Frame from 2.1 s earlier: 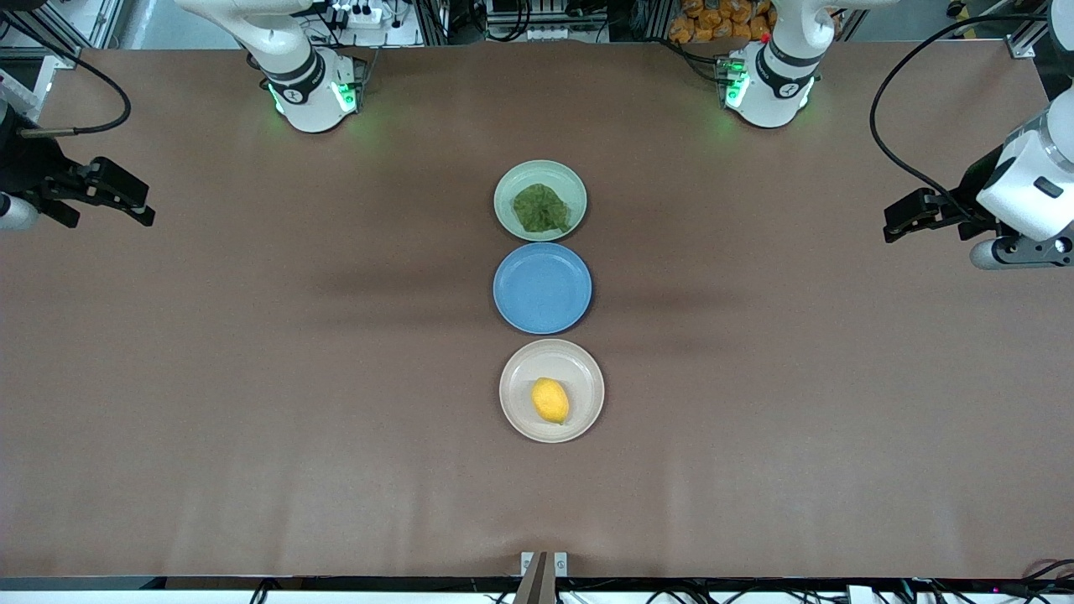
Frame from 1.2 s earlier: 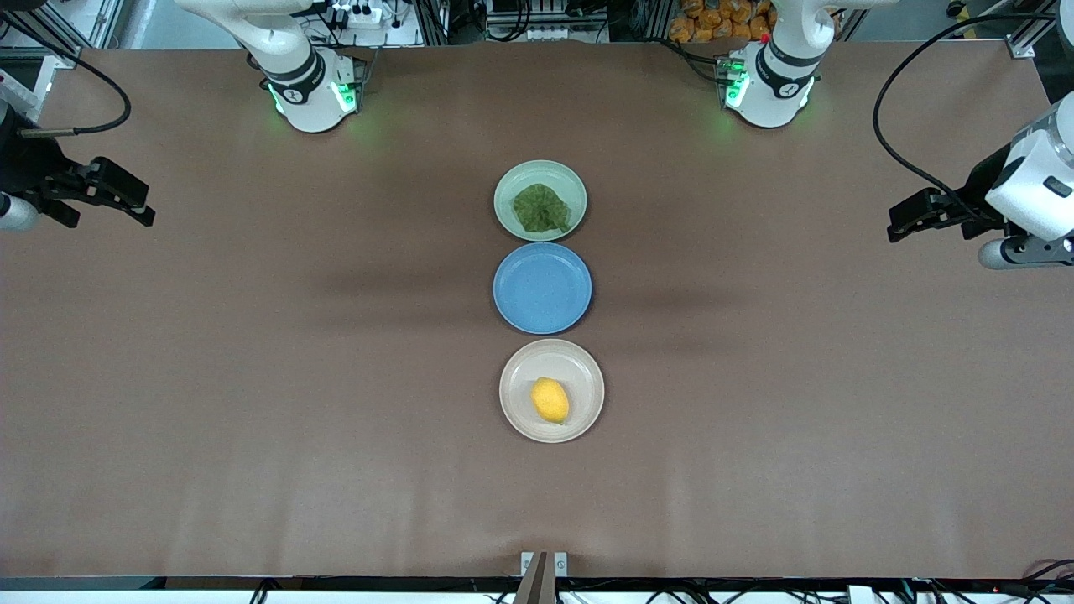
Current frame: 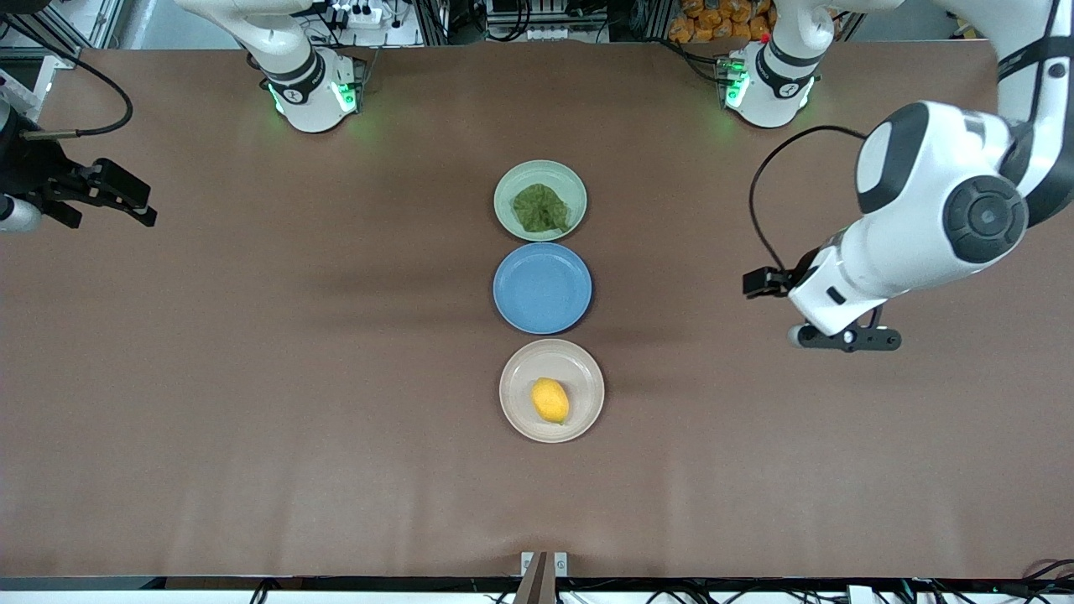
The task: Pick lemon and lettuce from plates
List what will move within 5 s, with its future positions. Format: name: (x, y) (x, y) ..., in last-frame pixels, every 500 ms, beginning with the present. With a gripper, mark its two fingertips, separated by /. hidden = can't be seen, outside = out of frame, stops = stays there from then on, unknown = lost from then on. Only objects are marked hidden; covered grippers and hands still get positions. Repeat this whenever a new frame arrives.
robot's left gripper: (749, 295)/(805, 297) (668, 333)/(720, 328) (624, 361)/(674, 357) (572, 370)/(620, 366) (543, 378)/(589, 373) (537, 384)/(581, 378) (532, 389)/(574, 383) (532, 394)/(573, 386) (530, 401)/(571, 393) stops
robot's right gripper: (82, 221)/(151, 220) (83, 222)/(152, 220) (83, 222)/(152, 220) (84, 222)/(153, 220) (89, 220)/(158, 218) (124, 210)/(191, 213) (184, 199)/(248, 208) (248, 189)/(309, 202) (339, 184)/(395, 201) (383, 190)/(436, 209) (429, 175)/(477, 194)

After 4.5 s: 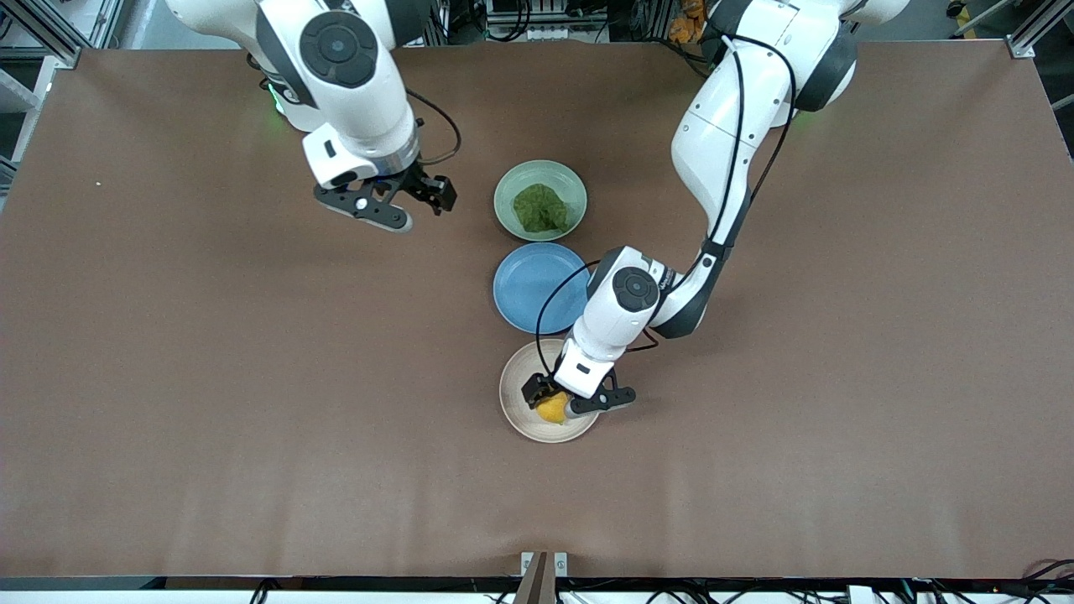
yellow lemon: (550, 399) (550, 399) (550, 399) (555, 397) (564, 392) (574, 388) (611, 381) (649, 374) (693, 372) (738, 369) (750, 370)
robot's left gripper: (530, 405)/(570, 396) (530, 405)/(565, 397) (532, 405)/(561, 399) (532, 405)/(561, 399) (534, 397)/(563, 390) (554, 392)/(584, 384) (584, 389)/(615, 378) (631, 382)/(664, 374) (680, 373)/(714, 368) (717, 372)/(750, 369) (752, 373)/(786, 372)
robot's right gripper: (386, 190)/(438, 209) (430, 174)/(478, 193) (462, 168)/(507, 186) (499, 153)/(541, 173) (523, 165)/(562, 184) (527, 181)/(563, 200) (530, 190)/(566, 208) (533, 193)/(568, 211) (534, 198)/(568, 215) (534, 200)/(567, 216) (549, 209)/(557, 213)

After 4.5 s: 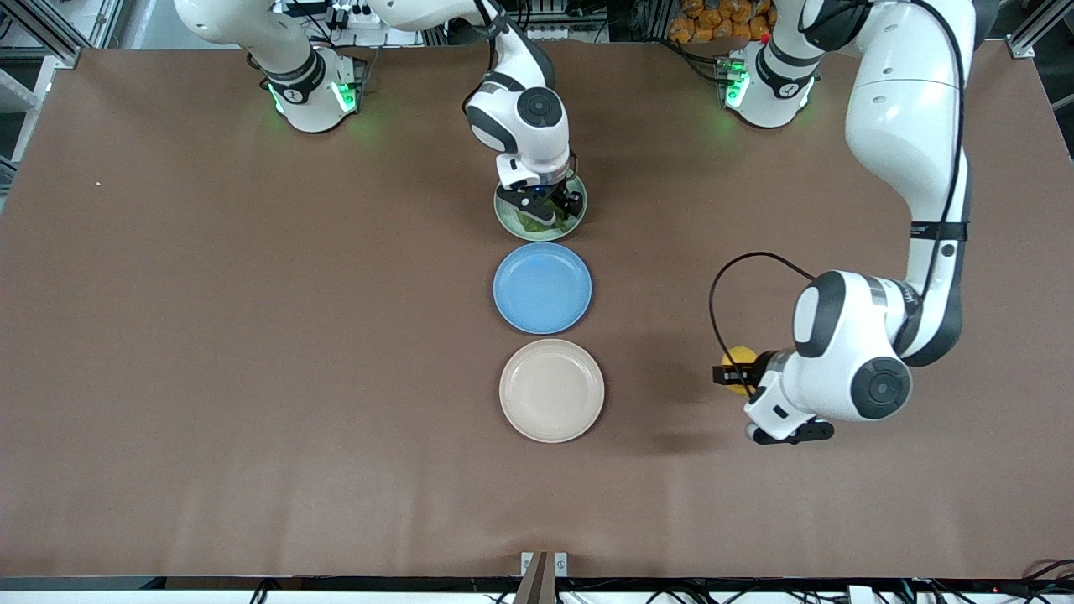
yellow lemon: (740, 369) (750, 370) (761, 370) (771, 371) (774, 366) stops
green lettuce leaf: (540, 208) (540, 217) (540, 227) (540, 236) (500, 278) (435, 319) (347, 351) (271, 366) (236, 366) (233, 366) (284, 382)
robot's left gripper: (719, 372)/(753, 369) (752, 373)/(786, 372) (752, 371)/(784, 371) (753, 372)/(785, 372) (748, 374)/(793, 374) (762, 375)/(811, 376) (774, 372)/(825, 373) (804, 373)/(858, 372) (853, 365)/(910, 364) (882, 357)/(940, 355) (904, 334)/(965, 330)
robot's right gripper: (534, 200)/(566, 216) (550, 210)/(556, 213) (561, 214)/(562, 214) (551, 233)/(552, 234) (513, 267)/(514, 267) (445, 314)/(446, 314) (354, 340)/(355, 340) (275, 354)/(277, 355) (236, 353)/(238, 354) (227, 351)/(234, 352) (186, 347)/(230, 350)

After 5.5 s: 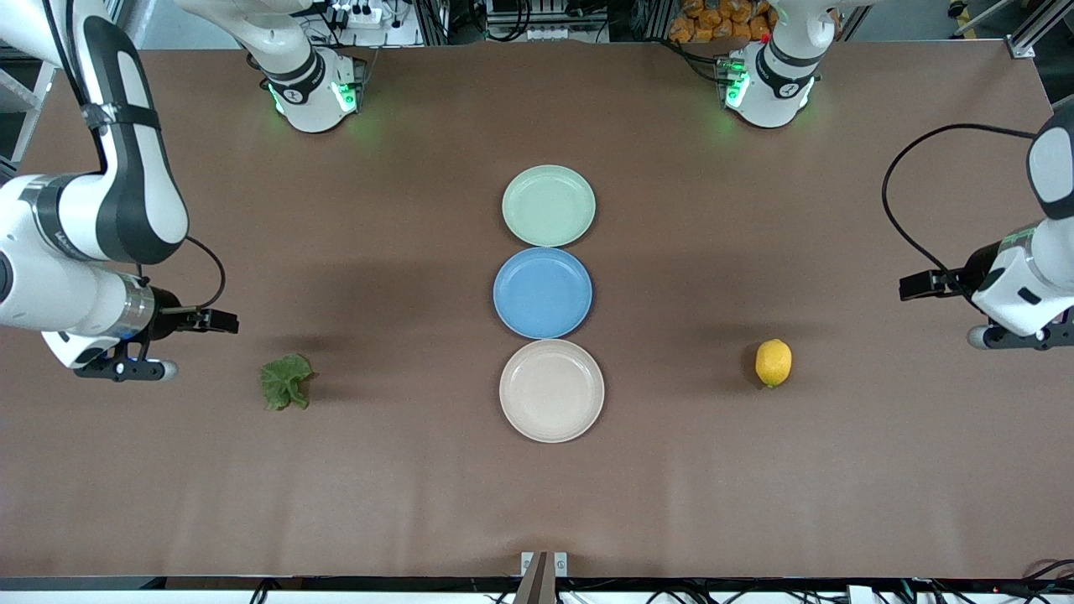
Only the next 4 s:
robot's left gripper: (904, 296)/(966, 292) (901, 271)/(964, 270) (892, 266)/(954, 265) (897, 258)/(963, 256) (905, 248)/(972, 247) (906, 249)/(973, 247) (905, 255)/(971, 253) (904, 255)/(970, 253) (896, 254)/(962, 253)
robot's right gripper: (182, 325)/(232, 327) (190, 279)/(241, 279) (169, 266)/(223, 265) (98, 229)/(162, 229) (45, 201)/(117, 198) stops

